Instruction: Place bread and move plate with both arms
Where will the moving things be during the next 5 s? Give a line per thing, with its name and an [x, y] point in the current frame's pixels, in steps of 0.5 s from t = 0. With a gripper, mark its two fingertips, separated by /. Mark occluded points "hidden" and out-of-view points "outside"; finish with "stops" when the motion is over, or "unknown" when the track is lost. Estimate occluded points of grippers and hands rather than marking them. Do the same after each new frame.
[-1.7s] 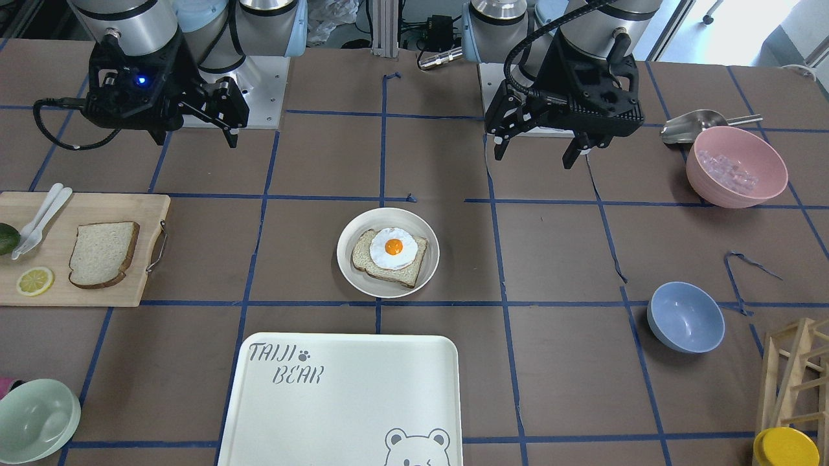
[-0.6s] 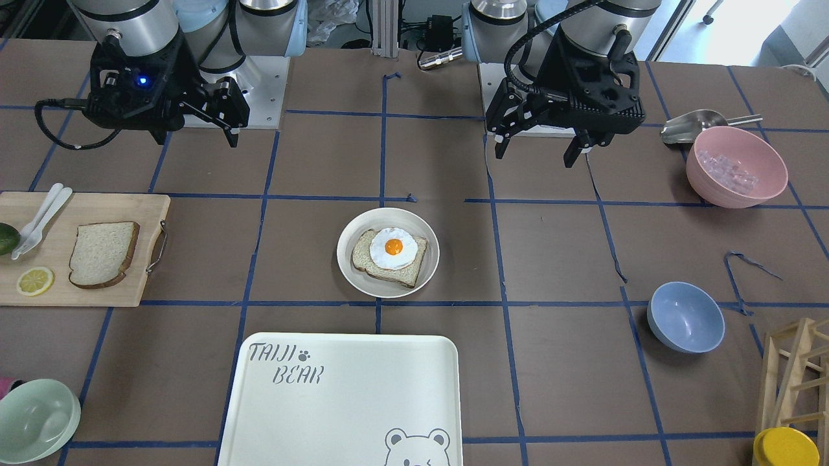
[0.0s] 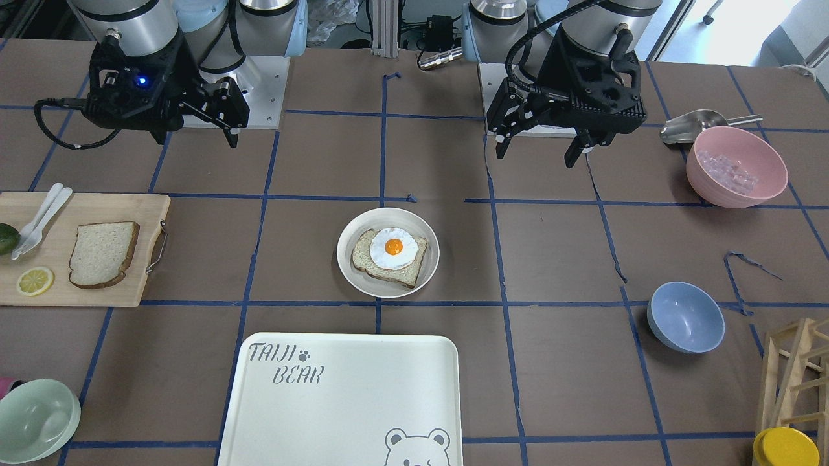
robot's right gripper: [233, 142]/[167, 140] [233, 142]/[167, 139] [231, 143]/[166, 140] [195, 152]/[129, 145] [132, 198]/[74, 182] [129, 248]/[82, 230] [126, 273]/[103, 262] [123, 279]/[102, 269] [127, 280]/[107, 271] [126, 279]/[111, 272] [120, 272]/[119, 272]

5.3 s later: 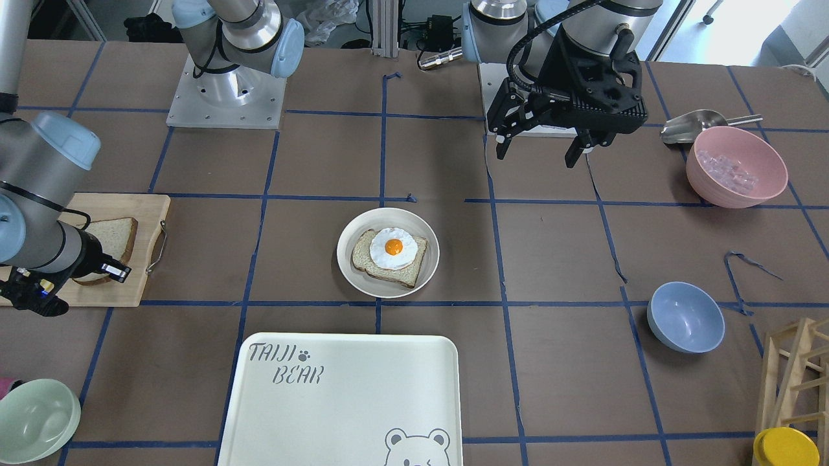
plain bread slice: [102, 249] [159, 233] [216, 217] [317, 208] [353, 213] [373, 219] [388, 226] [384, 235] [381, 243] [377, 250] [377, 250]
robot's left gripper: [566, 159]/[503, 153] [569, 161]/[506, 155] [570, 162]/[507, 156] [570, 163]/[507, 157] [570, 163]/[507, 157] [570, 163]/[508, 157] [571, 163]/[508, 158] [569, 162]/[507, 157] [568, 162]/[506, 157] [562, 170]/[502, 165] [530, 203]/[478, 204]
robot's right gripper: [118, 264]/[117, 263] [109, 238]/[108, 238] [193, 224]/[192, 224] [316, 212]/[315, 211] [387, 219]/[386, 218] [394, 224]/[393, 223] [392, 227]/[391, 226] [387, 252]/[385, 251] [395, 269]/[368, 238] [368, 248]/[319, 226] [284, 221]/[223, 213]

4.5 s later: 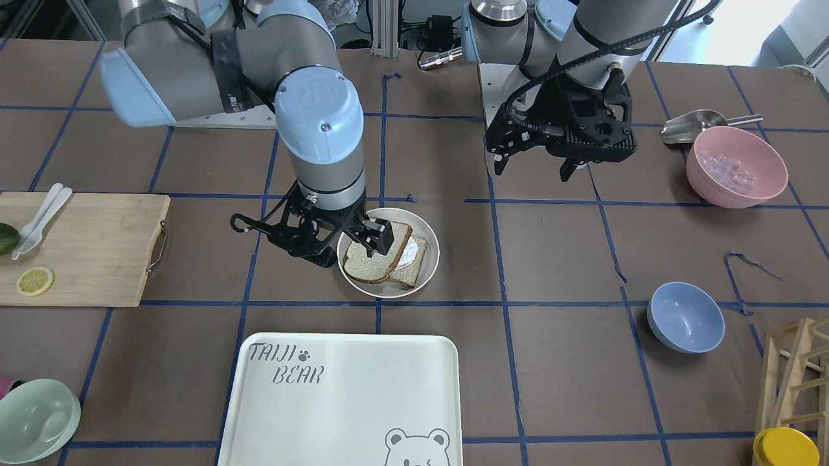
plain bread slice: [377, 250] [377, 250] [377, 250] [377, 250] [378, 250] [382, 251] [379, 257] [371, 268] [363, 285] [355, 326] [347, 368]
round white plate: [387, 252] [387, 252] [387, 252] [387, 252] [388, 253] [393, 254] [392, 260] [385, 270] [378, 286] [370, 328] [362, 369]
egg-topped bread slice: [390, 258] [390, 258] [390, 258] [390, 258] [391, 258] [395, 259] [393, 264] [387, 274] [380, 292] [372, 333] [364, 375]
fried egg: [394, 247] [394, 247] [394, 247] [394, 247] [395, 248] [399, 249] [398, 255] [392, 264] [386, 281] [378, 322] [370, 363]
robot's left gripper: [564, 168]/[503, 164] [533, 200]/[481, 200] [494, 224]/[448, 228] [476, 240]/[433, 243] [465, 247]/[429, 249] [447, 251]/[441, 252] [446, 255]/[442, 255] [440, 262]/[438, 262] [434, 268]/[432, 268] [433, 299]/[430, 299] [424, 353]/[422, 353]
robot's right gripper: [372, 250]/[324, 227] [290, 224]/[230, 215] [231, 202]/[166, 201] [213, 181]/[144, 179] [213, 178]/[144, 176] stops

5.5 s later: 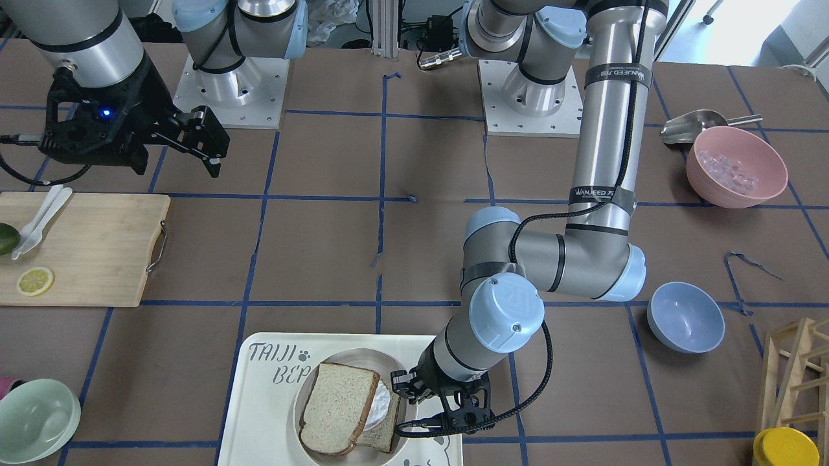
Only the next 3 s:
robot's left gripper: [418, 394]/[416, 394] [421, 399]/[419, 399] [431, 398]/[419, 400] [458, 365]/[409, 371] [474, 274]/[418, 277] [497, 197]/[441, 197] [528, 188]/[469, 185]

